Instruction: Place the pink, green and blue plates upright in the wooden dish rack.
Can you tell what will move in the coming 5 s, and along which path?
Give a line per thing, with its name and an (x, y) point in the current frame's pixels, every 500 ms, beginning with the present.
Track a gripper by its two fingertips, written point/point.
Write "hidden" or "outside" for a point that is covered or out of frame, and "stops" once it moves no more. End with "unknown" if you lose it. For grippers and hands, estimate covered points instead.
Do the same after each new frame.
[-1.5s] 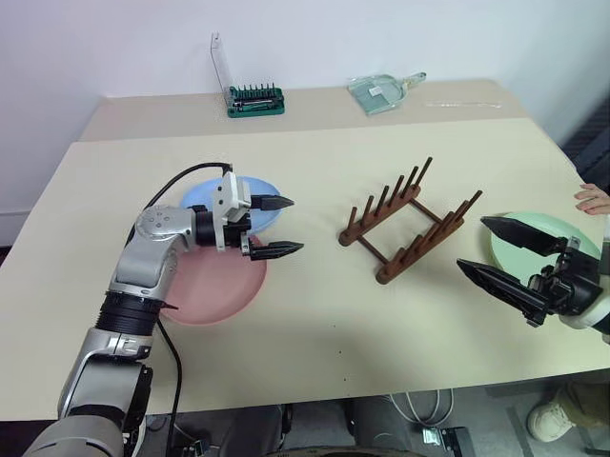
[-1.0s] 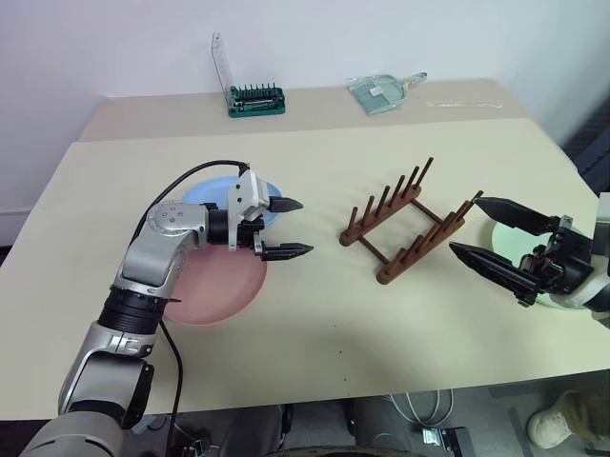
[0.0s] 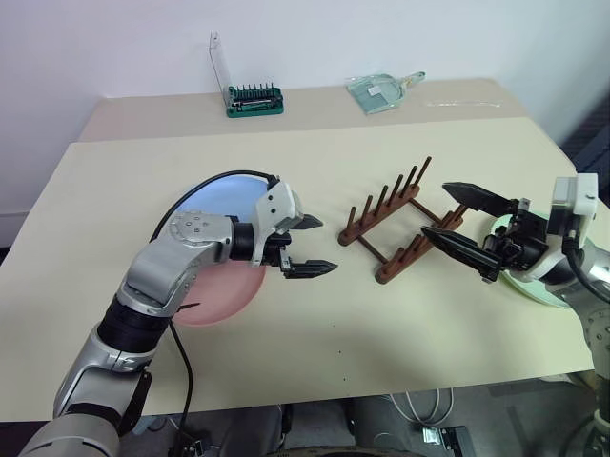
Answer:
wooden dish rack: (405, 225) (406, 224) (407, 224) (408, 224) (419, 223) (417, 219) (417, 220) (417, 227) (417, 227) (417, 227) (415, 219)
left gripper: (324, 224)/(338, 266) (345, 233)/(362, 273) (366, 242)/(385, 281) (386, 255)/(401, 285) (385, 262)/(393, 272) (372, 253)/(378, 265) (359, 245)/(364, 259) (357, 237)/(362, 268) (331, 193)/(340, 218) (363, 261)/(366, 268) (371, 265)/(373, 268)
right gripper: (442, 186)/(420, 228) (451, 187)/(427, 230) (460, 189)/(435, 231) (468, 190)/(440, 232) (472, 189)/(443, 233) (479, 187)/(449, 230) (483, 187)/(454, 228) (482, 188)/(453, 229) (467, 201)/(450, 227) (442, 262)/(438, 269) (434, 263)/(432, 266)

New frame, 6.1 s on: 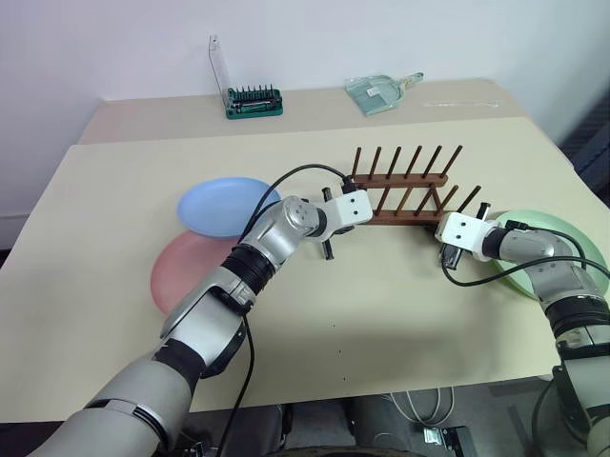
pink plate: (210, 274) (202, 277) (199, 278) (197, 280) (202, 280) (207, 280) (210, 276) (244, 230) (303, 137) (352, 68) (383, 57)
green plate: (550, 259) (543, 254) stops
blue plate: (231, 207) (223, 208) (220, 208) (217, 209) (220, 209) (223, 208) (225, 211) (232, 220) stops
left gripper: (352, 223)/(355, 227) (331, 193)/(340, 208) (214, 162)/(229, 183) (135, 203)/(138, 208) (148, 234)/(148, 237) (161, 264)/(158, 266) (164, 266)/(160, 268) (196, 222)/(193, 225) (254, 157)/(251, 161) (299, 111)/(298, 117) (323, 103)/(324, 110)
right gripper: (426, 224)/(424, 228) (423, 204)/(414, 220) (413, 173)/(395, 209) (389, 167)/(371, 206) (392, 169)/(373, 208) (394, 170)/(374, 210) (403, 171)/(387, 217) (424, 177)/(419, 234) (429, 150)/(411, 216) (399, 120)/(386, 180) (375, 108)/(373, 159)

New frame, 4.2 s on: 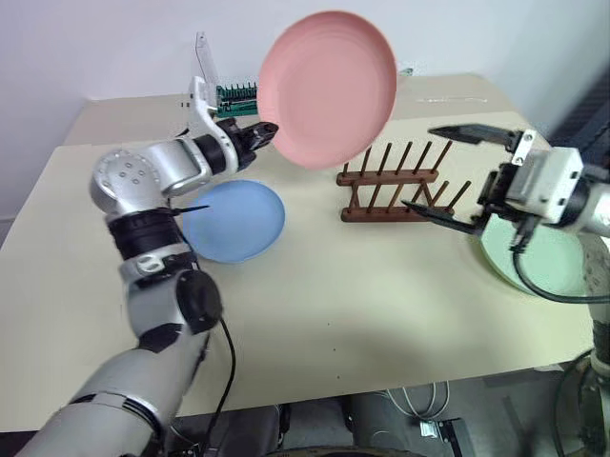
pink plate: (327, 89) (369, 54) (392, 58) (402, 55) (493, 9) (514, 45) (511, 81) (497, 107) (477, 132) (466, 153) (458, 158)
left gripper: (278, 127)/(275, 131) (313, 101)/(314, 108) (330, 105)/(331, 111) (336, 101)/(338, 109) (321, 138)/(350, 146) (305, 152)/(329, 181) (299, 154)/(314, 200) (300, 149)/(316, 195) (298, 148)/(316, 193) stops
right gripper: (428, 130)/(401, 201) (379, 113)/(376, 167) (373, 104)/(372, 154) (372, 133)/(376, 142) (436, 85)/(439, 93) (498, 55)/(501, 63) (539, 37)/(541, 44) (530, 59)/(532, 67) (503, 89)/(506, 96) (491, 90)/(497, 130) (514, 59)/(514, 98)

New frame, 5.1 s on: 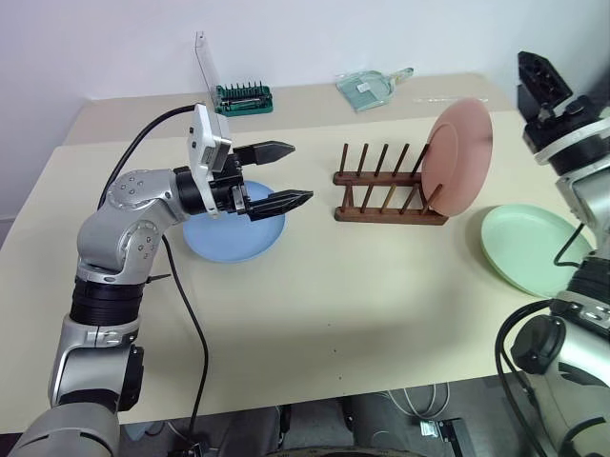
green plate: (539, 251) (539, 251) (539, 251) (565, 219) (537, 165) (494, 109) (457, 71) (438, 106) (430, 128) (413, 154) (412, 156)
left gripper: (295, 148)/(314, 193) (322, 163)/(331, 218) (329, 166)/(335, 224) (327, 160)/(337, 218) (323, 159)/(335, 215) (319, 158)/(331, 213) stops
right gripper: (519, 52)/(518, 89) (539, 215)/(510, 240) (526, 272)/(497, 296) (533, 236)/(530, 246) (525, 166)/(527, 172) (512, 92)/(510, 98) (498, 41)/(495, 49) (471, 85)/(468, 90) (457, 107)/(455, 112) (455, 105)/(446, 124) (480, 66)/(478, 76)

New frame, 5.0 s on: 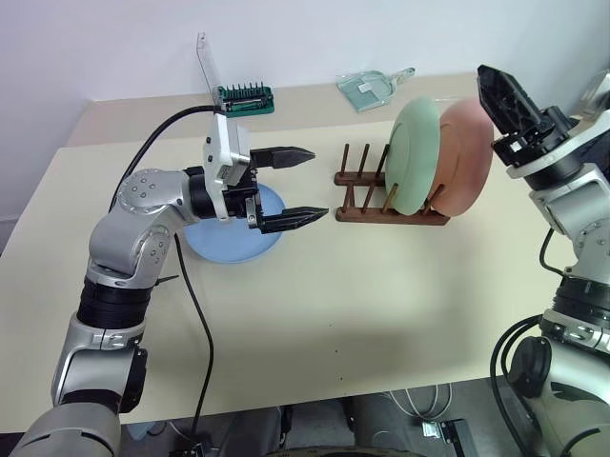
blue plate: (234, 222) (234, 222) (234, 222) (235, 221) (250, 139) (265, 56) (306, 29) (331, 24) (354, 20) (396, 0) hidden
left gripper: (315, 155)/(330, 209) (193, 146)/(224, 169) (200, 203)/(168, 203) (205, 229)/(198, 229) (212, 158)/(209, 161) (219, 86)/(219, 93) (249, 62)/(251, 70) (267, 56)/(270, 66) (291, 53)/(289, 66) (311, 53)/(303, 59) (216, 63)/(257, 81)
right gripper: (480, 66)/(478, 76) (432, 119)/(430, 165) (422, 117)/(421, 161) (430, 122)/(426, 165) (390, 113)/(381, 170) (349, 105)/(336, 176) (336, 84)/(330, 140) (336, 96)/(335, 126) (335, 105)/(340, 114) (363, 73)/(367, 83) outside

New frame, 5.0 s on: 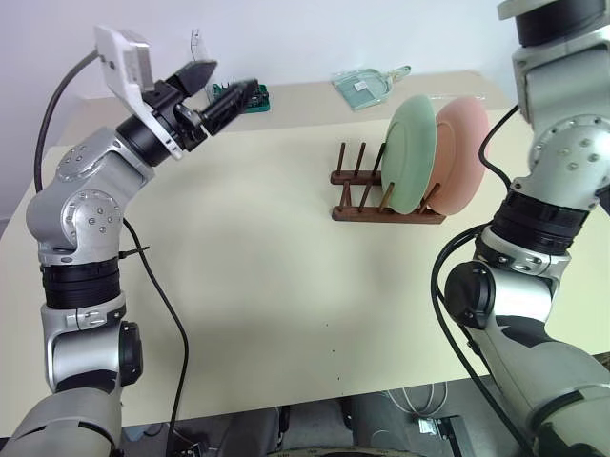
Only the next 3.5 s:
blue plate: hidden (398, 48) (388, 82) (377, 117) (365, 155) stops
left gripper: (216, 63)/(257, 81) (235, 113)/(254, 163) (238, 122)/(255, 171) (242, 131)/(257, 179) (245, 135)/(259, 183) (247, 135)/(260, 182) (258, 139)/(274, 187) (276, 166)/(290, 213)
right gripper: outside (439, 0)/(435, 0) (421, 35)/(417, 37) (402, 70)/(400, 75) (384, 93)/(384, 110) (387, 73)/(389, 86) (438, 104)/(437, 135) (480, 204)/(468, 255)

